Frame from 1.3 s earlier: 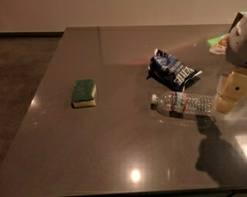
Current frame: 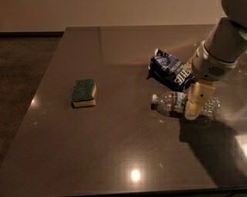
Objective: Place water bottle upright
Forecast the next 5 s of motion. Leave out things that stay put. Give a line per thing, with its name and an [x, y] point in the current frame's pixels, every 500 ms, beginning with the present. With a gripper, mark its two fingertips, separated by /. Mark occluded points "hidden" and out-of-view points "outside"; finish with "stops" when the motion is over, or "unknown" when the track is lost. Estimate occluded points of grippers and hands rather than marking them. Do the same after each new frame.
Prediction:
clear plastic water bottle: [187, 104] [187, 104] [187, 103] [186, 102] [184, 96] [174, 87] [166, 77] [161, 73] [158, 73] [156, 75] [154, 77]
robot gripper: [190, 118]/[191, 86] [186, 122]/[187, 91] [182, 120]/[183, 94] [178, 115]/[179, 96] [174, 107]/[176, 90] [163, 96]/[166, 79] [154, 85]/[156, 69] [149, 78]/[152, 63] [147, 77]/[150, 63] [145, 78]/[149, 64] [144, 79]/[148, 66]

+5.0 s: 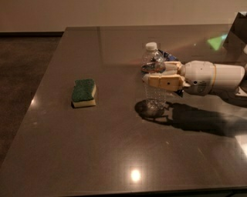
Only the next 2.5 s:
clear plastic water bottle: [154, 77] [153, 77] [153, 79] [153, 81] stops
robot gripper: [144, 79]/[148, 66] [145, 79]/[150, 66] [144, 82]/[150, 68] [144, 85]/[149, 68] [144, 88]/[150, 67] [144, 92]/[150, 65]

